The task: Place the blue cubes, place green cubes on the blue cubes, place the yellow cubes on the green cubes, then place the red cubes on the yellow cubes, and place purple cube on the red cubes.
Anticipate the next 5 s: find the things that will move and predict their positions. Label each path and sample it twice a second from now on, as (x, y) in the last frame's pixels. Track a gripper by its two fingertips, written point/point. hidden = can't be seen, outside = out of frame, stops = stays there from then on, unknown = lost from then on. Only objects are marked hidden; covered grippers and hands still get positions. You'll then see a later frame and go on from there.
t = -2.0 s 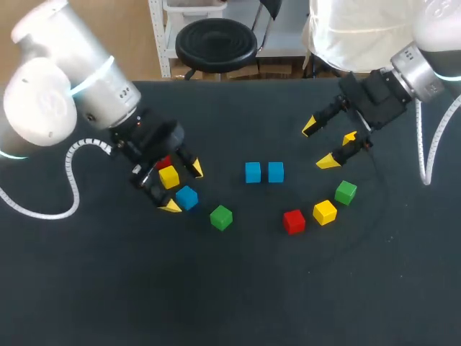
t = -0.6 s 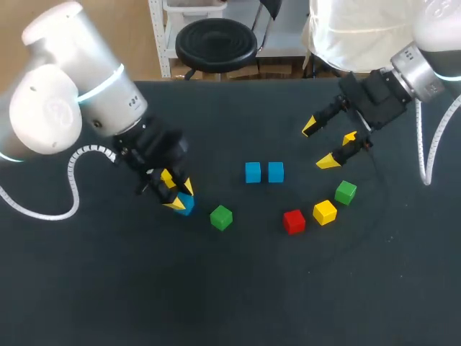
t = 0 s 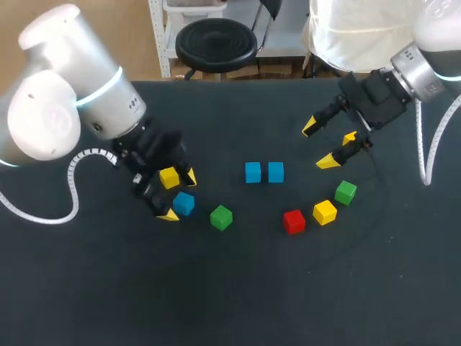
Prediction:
light blue cube: (184, 204) (184, 204) (184, 204) (187, 200) (191, 197) (194, 196) (196, 195) (208, 190) (219, 186) (221, 183) (225, 181)
robot's left gripper: (193, 186)/(176, 218) (187, 185)/(173, 216) (184, 195)/(176, 211) (186, 194)/(181, 205) (197, 193)/(196, 204) (192, 192)/(190, 203) (189, 191)/(187, 202) (204, 184)/(204, 197) (215, 180)/(214, 191) (217, 178)/(216, 189) (221, 176)/(222, 186)

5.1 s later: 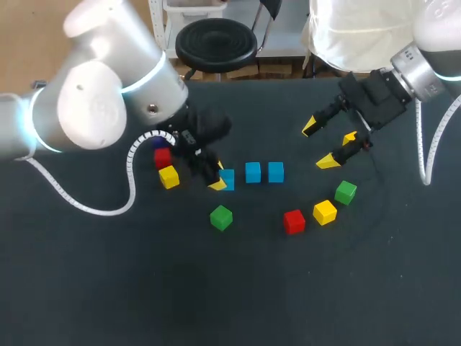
light blue cube: (226, 180) (227, 179) (227, 179) (228, 176) (228, 178) (229, 177) (229, 175) (230, 173) stops
robot's left gripper: (221, 176)/(222, 186) (222, 175)/(223, 184) (222, 175)/(223, 184) (226, 173)/(227, 182) (223, 174)/(224, 184) (222, 172)/(223, 182) (223, 171)/(224, 181) stops

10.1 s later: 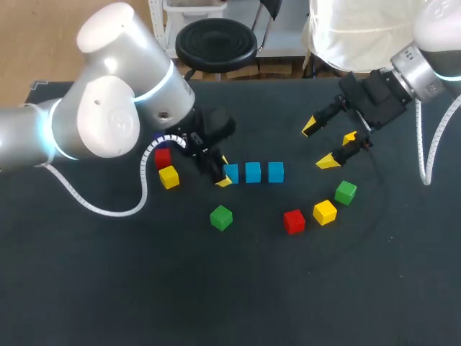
robot's left gripper: (226, 169)/(227, 182) (221, 157)/(225, 185) (203, 151)/(205, 182) (195, 150)/(195, 184) (194, 145)/(189, 179) (195, 140)/(189, 173) stops
robot's right gripper: (318, 165)/(306, 135) (318, 165)/(306, 135) (318, 165)/(306, 135) (318, 165)/(306, 135) (318, 165)/(306, 135) (318, 165)/(306, 135) (350, 177)/(324, 149) (379, 202)/(340, 175) (365, 205)/(329, 180) (359, 196)/(335, 180) (361, 203)/(327, 179)

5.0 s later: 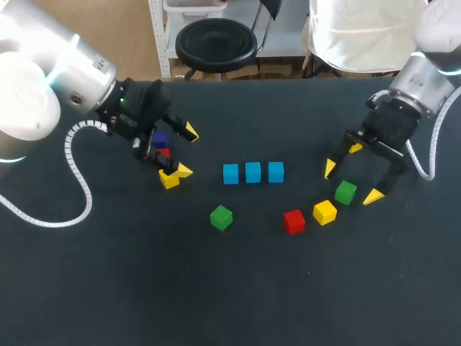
green cube: (346, 192) (346, 192) (342, 189) (336, 183) (320, 171) (302, 158) (288, 148) (288, 149) (286, 153) (278, 158) (270, 161)
robot's right gripper: (361, 203)/(327, 179) (362, 201)/(328, 177) (348, 191)/(337, 183) (344, 187)/(334, 178) (333, 166)/(326, 157) (313, 156)/(310, 146) (293, 153)/(293, 142) (294, 154)/(294, 143) (294, 154)/(294, 143) (280, 165)/(280, 155) (273, 168)/(274, 158)

